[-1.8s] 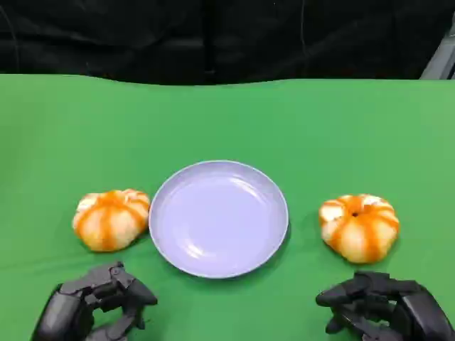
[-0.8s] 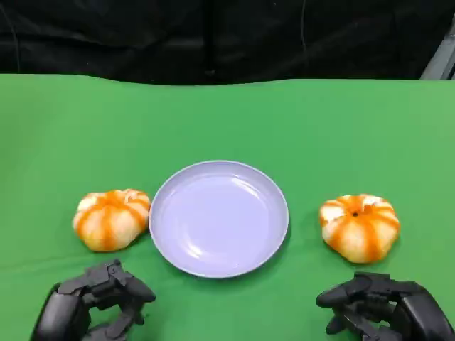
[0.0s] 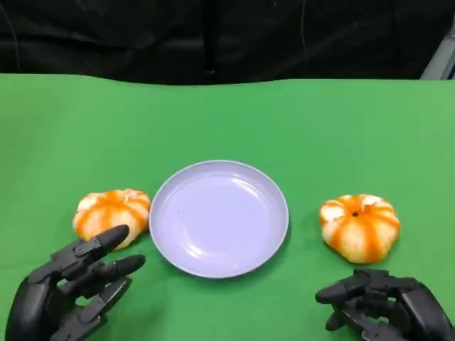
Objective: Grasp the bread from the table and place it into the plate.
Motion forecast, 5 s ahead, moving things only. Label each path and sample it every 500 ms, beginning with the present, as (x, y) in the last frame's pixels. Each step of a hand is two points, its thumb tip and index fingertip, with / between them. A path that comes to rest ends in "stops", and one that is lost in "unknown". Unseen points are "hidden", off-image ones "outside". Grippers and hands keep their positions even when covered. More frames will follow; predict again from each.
left robot hand: (130, 279)/(128, 229) (113, 262)/(111, 210) (105, 255)/(102, 203) (104, 248)/(101, 191) (107, 239)/(105, 178) (115, 252)/(114, 186) (124, 261)/(125, 190) (127, 259)/(129, 193) (125, 260)/(127, 199) (121, 259)/(124, 202) (113, 253)/(123, 203)

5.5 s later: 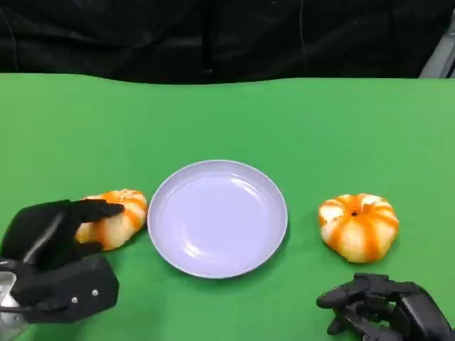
orange striped bread: (109, 220) (107, 220) (101, 212) (105, 199) (119, 185) (152, 182) (184, 179) (211, 198) (219, 209) (220, 213) (229, 236)
left robot hand: (102, 247)/(124, 207) (102, 246)/(122, 209) (100, 238)/(116, 203) (104, 228)/(119, 193) (118, 218)/(134, 185) (146, 217)/(165, 185) (173, 217)/(196, 186) (199, 234)/(223, 206) (206, 243)/(230, 215) (211, 249)/(231, 206) (218, 257)/(230, 184)
right robot hand: (336, 310)/(317, 302) (336, 309)/(317, 301) (335, 308)/(316, 300) (334, 306)/(315, 299) (333, 306)/(314, 299) (333, 305)/(314, 298) (332, 305)/(313, 298) (331, 304)/(311, 297) (330, 303)/(310, 296) stops

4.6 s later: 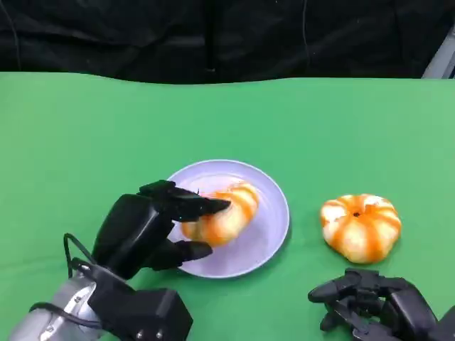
orange striped bread: (220, 214) (232, 242) stops
left robot hand: (212, 250)/(230, 203) (219, 259)/(230, 180) (212, 253)/(212, 156) (182, 239)/(167, 143) (147, 233)/(123, 144) (114, 238)/(84, 156) (107, 259)/(81, 183) (113, 271)/(98, 207) (120, 274)/(118, 224) (127, 276)/(139, 242) (117, 280)/(140, 279)
right robot hand: (328, 303)/(309, 296) (328, 300)/(309, 293) (328, 300)/(309, 293) (329, 301)/(310, 294) (330, 301)/(310, 294) (330, 301)/(311, 294) (330, 303)/(311, 295) (333, 303)/(313, 296) (336, 303)/(316, 296) stops

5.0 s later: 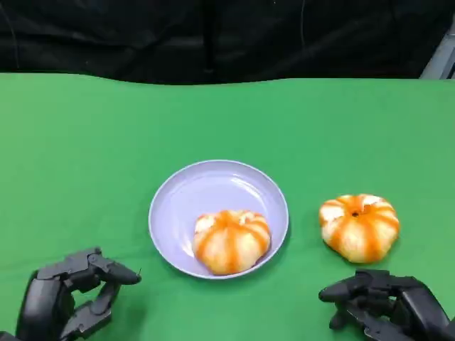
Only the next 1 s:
left robot hand: (117, 280)/(140, 279) (117, 283)/(137, 288) (116, 289)/(136, 295)

